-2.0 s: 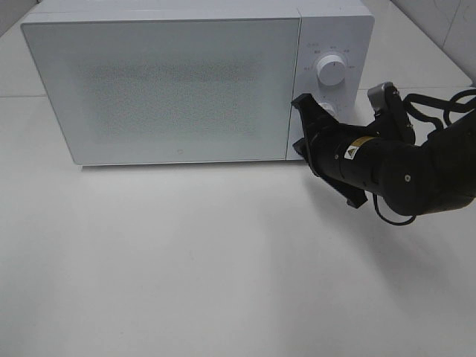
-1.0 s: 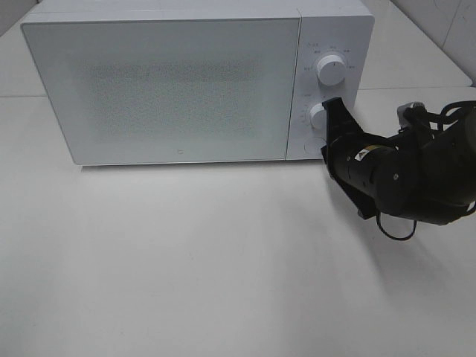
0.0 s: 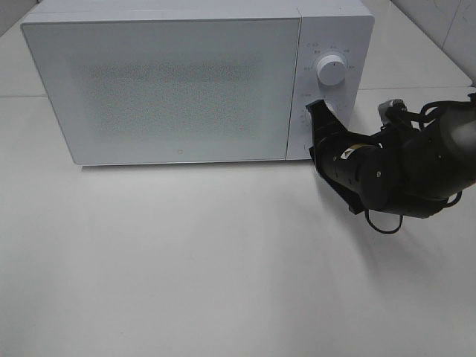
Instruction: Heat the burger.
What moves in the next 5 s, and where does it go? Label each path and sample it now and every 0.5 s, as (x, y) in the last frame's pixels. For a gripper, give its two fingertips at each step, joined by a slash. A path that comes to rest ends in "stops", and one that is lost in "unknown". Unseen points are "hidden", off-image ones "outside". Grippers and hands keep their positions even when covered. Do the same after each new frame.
white microwave door: (170, 92) (170, 92) (170, 92) (170, 92) (166, 102) (159, 119) (129, 141) (100, 164) (94, 168) stops
right gripper: (311, 148)/(312, 152) (310, 146)/(312, 149) (309, 144)/(311, 147) (307, 144)/(309, 147) (307, 143)/(308, 147) (306, 143)/(308, 147) (314, 148)/(316, 152) (321, 153)/(323, 157) (301, 138)/(304, 141) (303, 145)/(307, 147) (310, 158)/(315, 160)

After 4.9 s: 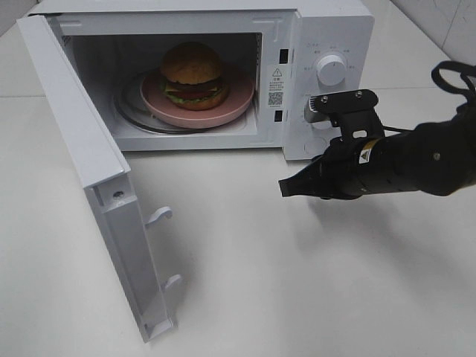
right gripper: (312, 160)/(315, 161) (305, 152)/(315, 155) (281, 124)/(296, 136) (251, 109)/(267, 129) (221, 109)/(231, 135) (202, 109)/(206, 139) (189, 105)/(190, 137) (184, 104)/(185, 136) (185, 104)/(186, 136) (188, 104)/(189, 135) (192, 104)/(193, 134)

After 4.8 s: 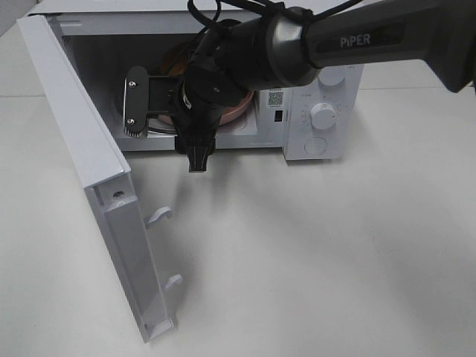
pink plate: (197, 95) (197, 95) (197, 95) (197, 96) (197, 97) (197, 98) (199, 102) (199, 104) (198, 105) (191, 108) (191, 104)
burger: (193, 77) (193, 77) (193, 77) (193, 78) (193, 78) (194, 79) (194, 82) (194, 84) (192, 86) (185, 89) (184, 87)
right gripper: (190, 104)/(191, 135) (195, 105)/(195, 133) (196, 110)/(197, 132) (196, 117)/(197, 125) (197, 119)/(197, 124) (198, 120)/(198, 126) (200, 123)/(201, 128) (202, 124)/(202, 130) (201, 126)/(202, 131) (198, 128)/(200, 133) (200, 123)/(202, 129)

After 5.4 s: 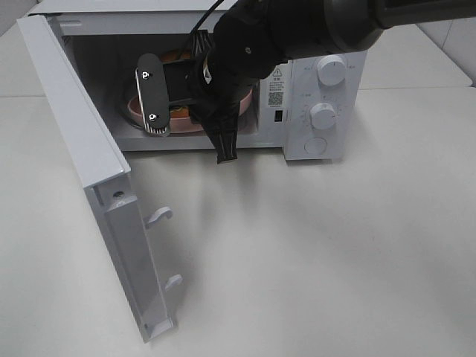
pink plate: (190, 101) (191, 110) (192, 110) (193, 109) (192, 109) (192, 109) (191, 109) (192, 109) (195, 108) stops
burger: (184, 85) (184, 91) (185, 91) (186, 91) (186, 91) (186, 91) (186, 91) (187, 91) (191, 91) (193, 90) (189, 85)
right gripper: (202, 120)/(203, 125) (200, 107)/(206, 132) (199, 105)/(205, 137) (196, 106)/(199, 139) (193, 112)/(194, 145) (191, 118)/(192, 150) (196, 122)/(197, 152) (199, 124)/(199, 151) (200, 131)/(200, 143) (202, 133)/(203, 139) (208, 128)/(209, 134)

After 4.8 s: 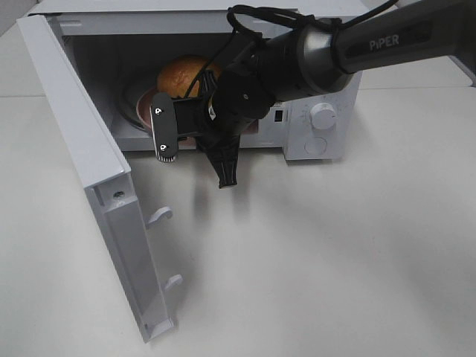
pink plate: (197, 110) (196, 109) (202, 124) (216, 139) (238, 159) (269, 192) (306, 225) (355, 217) (404, 209) (442, 204) (442, 210)
burger: (192, 91) (188, 88) (191, 105) (205, 121) (227, 139) (257, 170) (294, 204) (345, 196) (396, 188) (437, 183) (433, 188)
right gripper: (206, 134)/(207, 140) (213, 131)/(214, 137) (226, 147)/(228, 153) (249, 162)/(251, 168) (277, 183)/(279, 189) (313, 218)/(315, 224) (353, 254)/(355, 260) (390, 248)/(391, 254) (427, 241)/(428, 248) (455, 236)/(454, 247) (452, 232)/(449, 259)

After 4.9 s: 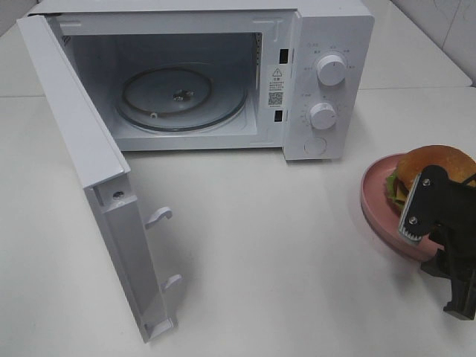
white microwave door: (94, 168) (94, 168) (94, 168) (94, 168) (94, 168) (94, 168) (94, 168) (108, 158) (145, 134) (170, 98) (170, 94)
right gripper: (450, 235)/(443, 263) (458, 222)/(475, 239) (473, 208)/(475, 227) outside outside outside outside outside outside outside outside
left gripper: outside outside outside outside outside outside outside outside (94, 103)/(97, 106) (145, 94)/(148, 97) (183, 93)/(186, 96)

